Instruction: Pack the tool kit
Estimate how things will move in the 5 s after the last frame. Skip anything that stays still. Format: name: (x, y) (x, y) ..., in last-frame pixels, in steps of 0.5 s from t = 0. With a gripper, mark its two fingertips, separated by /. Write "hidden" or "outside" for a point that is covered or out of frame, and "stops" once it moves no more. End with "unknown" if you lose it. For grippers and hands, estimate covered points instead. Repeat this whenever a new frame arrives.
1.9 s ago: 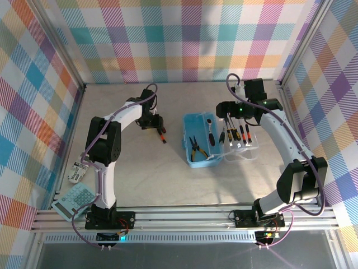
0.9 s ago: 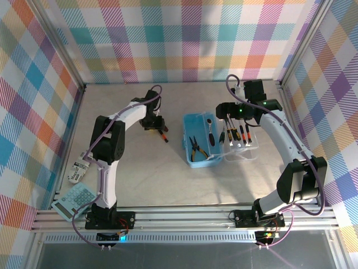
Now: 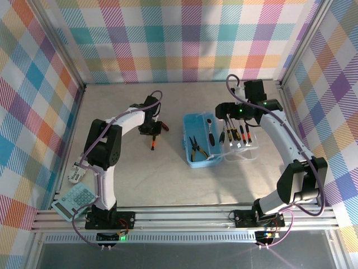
orange and black screwdriver: (154, 138) (173, 119) (183, 114) (202, 108) (233, 108) (246, 124) (245, 127) stops
robot's left gripper: (155, 134)/(156, 134) (175, 113)/(175, 113) (188, 103)/(189, 103) (187, 105)/(191, 104) (147, 109)/(164, 105) (145, 125)/(162, 123) (148, 122)/(165, 120) (149, 121)/(163, 120) (151, 121)/(156, 121) (153, 121)/(154, 121) (161, 125)/(161, 125)
robot's right gripper: (218, 113)/(235, 112) (206, 113)/(220, 112) (184, 120)/(192, 120) (188, 116)/(189, 116) (233, 113)/(233, 113) (246, 128)/(246, 128) (245, 129)/(247, 129) (243, 129)/(250, 129) (242, 127)/(250, 126) (240, 125)/(248, 125) (221, 122)/(228, 121)

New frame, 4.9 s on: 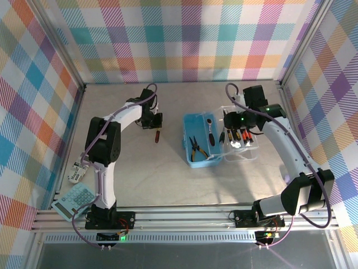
ratchet wrench with dark red handle: (158, 129) (167, 119) (169, 113) (171, 110) (181, 110) (213, 115) (216, 124) (218, 128) stops
robot's left gripper: (159, 127)/(159, 127) (168, 115)/(168, 115) (172, 103)/(172, 103) (174, 104)/(174, 104) (174, 103)/(175, 103) (143, 111)/(157, 104) (136, 126)/(154, 121) (138, 127)/(155, 123) (151, 131)/(169, 129) (160, 133)/(177, 132) (162, 133)/(179, 132)
robot's right gripper: (226, 123)/(234, 122) (191, 124)/(201, 122) (170, 122)/(180, 121) (165, 119)/(174, 118) (172, 117)/(173, 117) (208, 124)/(210, 124) (216, 133)/(218, 133) (212, 130)/(219, 129) (231, 113)/(251, 115) (257, 146)/(270, 160) (255, 156)/(262, 165)

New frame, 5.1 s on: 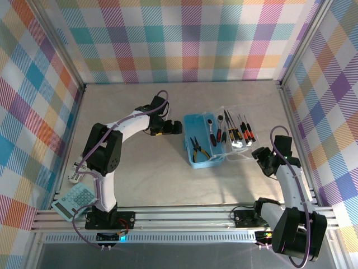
orange and black screwdriver: (246, 128) (245, 128) (240, 127) (223, 124) (213, 123) hidden (210, 126) stops
ratchet wrench with dark red handle: (219, 129) (219, 129) (215, 129) (204, 127) (197, 127) hidden hidden hidden hidden hidden hidden
blue toolbox with clear lid: (220, 137) (220, 137) (217, 135) (213, 131) (208, 129) (204, 130) stops
robot's left gripper: (163, 133)/(179, 132) (163, 134)/(180, 133) (164, 134)/(181, 133) (164, 134)/(181, 132) (165, 133)/(181, 131) (164, 132)/(180, 131) (163, 136)/(179, 141) (168, 137)/(182, 147) (171, 132)/(186, 143) (170, 132)/(185, 141) (164, 130)/(180, 139)
robot's right gripper: (256, 155)/(262, 165) (255, 155)/(258, 159) (256, 152)/(256, 152) (250, 138)/(250, 138) (214, 139)/(214, 138) (196, 142)/(212, 142) (202, 116)/(218, 119) (200, 117)/(216, 119) stops

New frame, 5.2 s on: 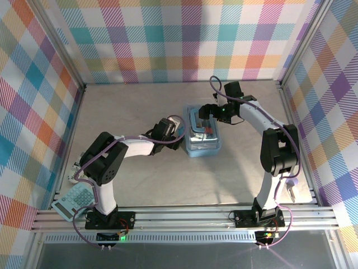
robot's left gripper: (161, 129)/(177, 138) (159, 128)/(176, 137) (160, 123)/(176, 131) (163, 128)/(178, 138) (165, 130)/(180, 141) (161, 128)/(177, 137) (159, 125)/(175, 134) (158, 124)/(175, 131) (158, 124)/(175, 131) (159, 120)/(176, 125) (159, 120)/(175, 124)

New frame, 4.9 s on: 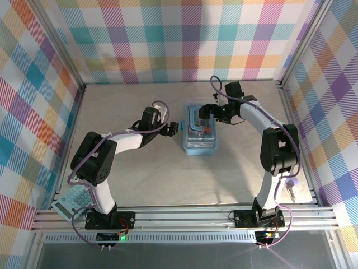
robot's left gripper: (159, 120)/(175, 124) (159, 120)/(173, 121) (170, 122)/(179, 121) (175, 125)/(183, 124) (176, 125)/(181, 124) (175, 126)/(177, 126) (173, 124)/(177, 123) (176, 122)/(181, 121) (179, 120)/(183, 119) stops

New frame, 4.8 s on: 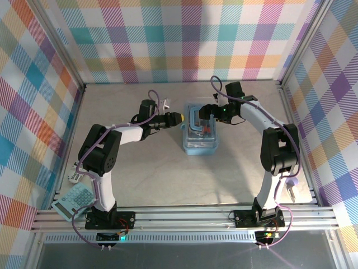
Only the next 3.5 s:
robot's left gripper: (180, 119)/(184, 118) (180, 121)/(184, 120) (181, 121)/(184, 120) (182, 122)/(185, 121) (183, 122)/(186, 121) (159, 111)/(172, 111) (105, 143)/(124, 138) (108, 136)/(127, 132)
robot's right gripper: (200, 117)/(214, 120) (200, 117)/(214, 120) (200, 117)/(214, 120) (200, 117)/(214, 120) (200, 117)/(214, 120) (215, 110)/(231, 112) (233, 138)/(252, 136) (236, 130)/(254, 130)

